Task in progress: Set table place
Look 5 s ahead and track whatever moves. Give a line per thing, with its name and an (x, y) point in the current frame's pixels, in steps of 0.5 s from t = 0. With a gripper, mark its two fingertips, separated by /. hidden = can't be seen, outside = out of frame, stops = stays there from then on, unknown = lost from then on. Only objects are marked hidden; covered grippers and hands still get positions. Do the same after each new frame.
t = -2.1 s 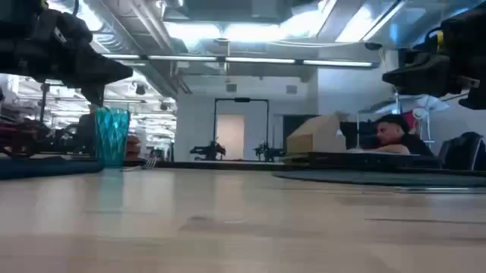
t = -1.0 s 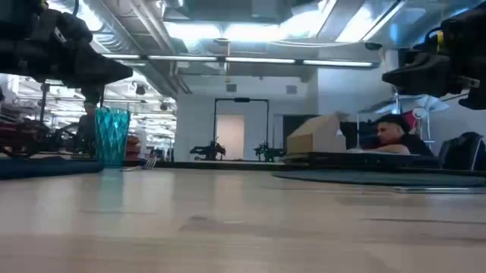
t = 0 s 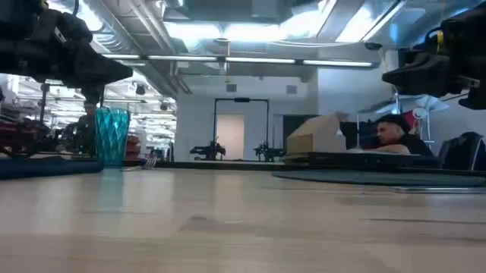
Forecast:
dark blue cloth napkin: (42, 168) (42, 168) (42, 168) (42, 168) (42, 168) (42, 168) (42, 168) (45, 169) (59, 175) (64, 180) (79, 182)
left gripper: (132, 72)/(101, 106) (132, 72)/(101, 106) (133, 57)/(101, 93) (114, 64)/(89, 94) (68, 104)/(62, 115) (24, 138)/(32, 135) (0, 151)/(3, 148) (13, 165)/(18, 163) (72, 172)/(78, 169) (111, 151)/(116, 149) (118, 172)/(123, 170)
right gripper: (382, 77)/(398, 93) (382, 77)/(398, 93) (382, 77)/(398, 93) (381, 72)/(398, 92) (380, 59)/(398, 92) (378, 50)/(398, 91) stops

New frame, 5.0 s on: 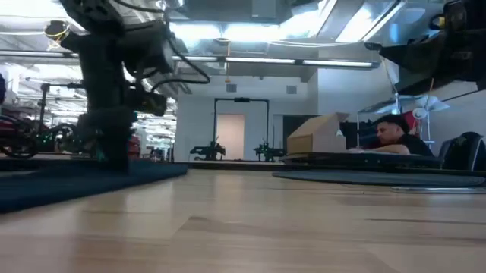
dark blue cloth napkin: (79, 182) (87, 183) (94, 185) (91, 190) (132, 197) (144, 195) (144, 195) (144, 195) (144, 195) (144, 195) (151, 189)
left gripper: (118, 172)/(123, 170) (89, 170)/(95, 167) (59, 168)/(66, 164) (83, 186)/(89, 182) (163, 145)/(144, 139) (183, 119)/(137, 108) (182, 129)/(130, 116) (183, 149)/(153, 147) (190, 161)/(173, 165) (198, 164)/(179, 166) (205, 147)/(190, 148)

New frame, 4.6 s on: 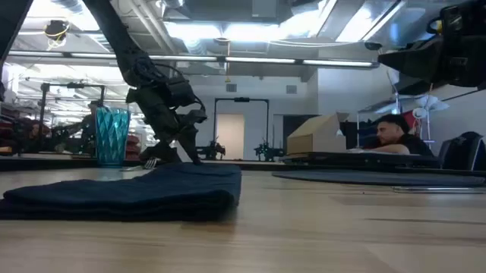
dark blue cloth napkin: (144, 195) (153, 187) (162, 180) (168, 174) (163, 178) (158, 182) (153, 185) (150, 188) stops
left gripper: (200, 165)/(181, 166) (206, 142)/(192, 144) (212, 120)/(204, 122) (216, 105)/(211, 106) (211, 117)/(206, 118) (205, 130)/(200, 131) (199, 139)/(193, 141) (189, 139)/(180, 143) (181, 147)/(171, 151) (173, 159)/(166, 160) (177, 161)/(172, 162)
right gripper: (377, 58)/(398, 92) (377, 59)/(398, 92) (377, 59)/(398, 92) (377, 59)/(398, 92) (376, 60)/(398, 92) (376, 61)/(398, 92) (375, 61)/(398, 93) (375, 61)/(398, 93) (366, 62)/(377, 77) (344, 75)/(347, 78) (319, 89)/(322, 91)

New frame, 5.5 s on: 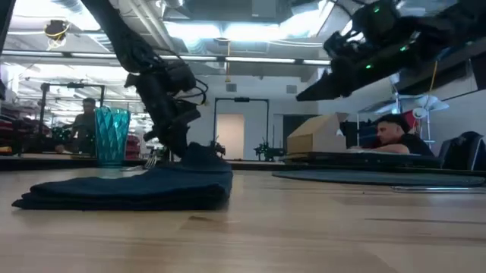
dark blue cloth napkin: (150, 186) (149, 187) (147, 187) (147, 187) (147, 188) (144, 190) (126, 208) (115, 218) stops
left gripper: (190, 156)/(185, 158) (192, 153)/(187, 154) (193, 154)/(190, 154) (192, 165)/(188, 165) (190, 165)/(185, 165) (190, 165)/(185, 165) (191, 165)/(186, 165) (196, 149)/(166, 142) (197, 133)/(151, 122) (193, 126)/(147, 116) (192, 123)/(146, 114)
right gripper: (296, 97)/(299, 99) (268, 119)/(272, 122) (245, 140)/(249, 143) (239, 152)/(245, 156) (230, 158)/(236, 163) (228, 156)/(234, 160) (242, 157)/(247, 159) (247, 158)/(251, 159) (241, 162)/(245, 162) (237, 169)/(240, 167) (230, 169)/(231, 164)

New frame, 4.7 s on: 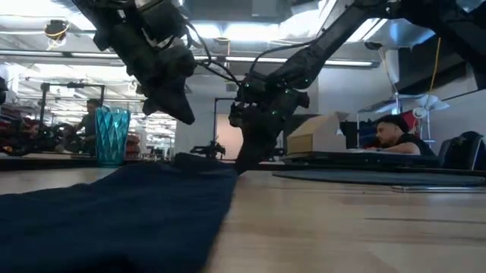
dark blue cloth napkin: (115, 220) (116, 220) (120, 221) (126, 219) (135, 208) (145, 189) (148, 167) (143, 146) (139, 135) (125, 134) (130, 187)
left gripper: (192, 123)/(146, 114) (192, 124)/(146, 114) (192, 123)/(146, 114) (190, 115)/(143, 107) (175, 84)/(125, 83) (154, 90)/(101, 90) (144, 93)/(89, 95) stops
right gripper: (235, 172)/(238, 168) (228, 169)/(229, 164) (226, 172)/(226, 167) (222, 162)/(224, 160) (218, 123)/(221, 124) (209, 76)/(213, 79) (201, 35)/(205, 39) (193, 2)/(197, 6) (181, 0)/(188, 0) (173, 0)/(181, 2) (174, 5)/(237, 14)

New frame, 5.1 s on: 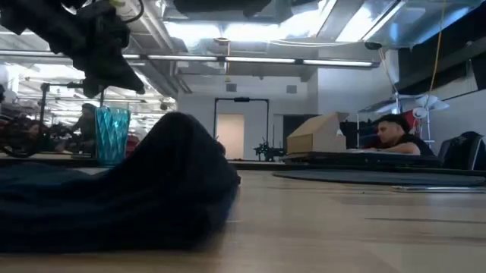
left gripper: (144, 93)/(89, 97) (133, 100)/(87, 104) (145, 53)/(109, 79) (142, 53)/(110, 81) (135, 56)/(109, 89) (108, 31)/(88, 73) (107, 47)/(86, 84) (106, 64)/(84, 95) (85, 70)/(87, 99) (65, 77)/(91, 102) (72, 89)/(99, 113)
right gripper: (175, 6)/(248, 16) (227, 79)/(244, 76) (227, 99)/(221, 91) (241, 113)/(235, 102) (240, 73)/(239, 67) (288, 52)/(286, 46) (282, 63)/(281, 58) (277, 74)/(276, 69) (253, 105)/(250, 100) (228, 136)/(224, 130) (219, 155)/(216, 149)

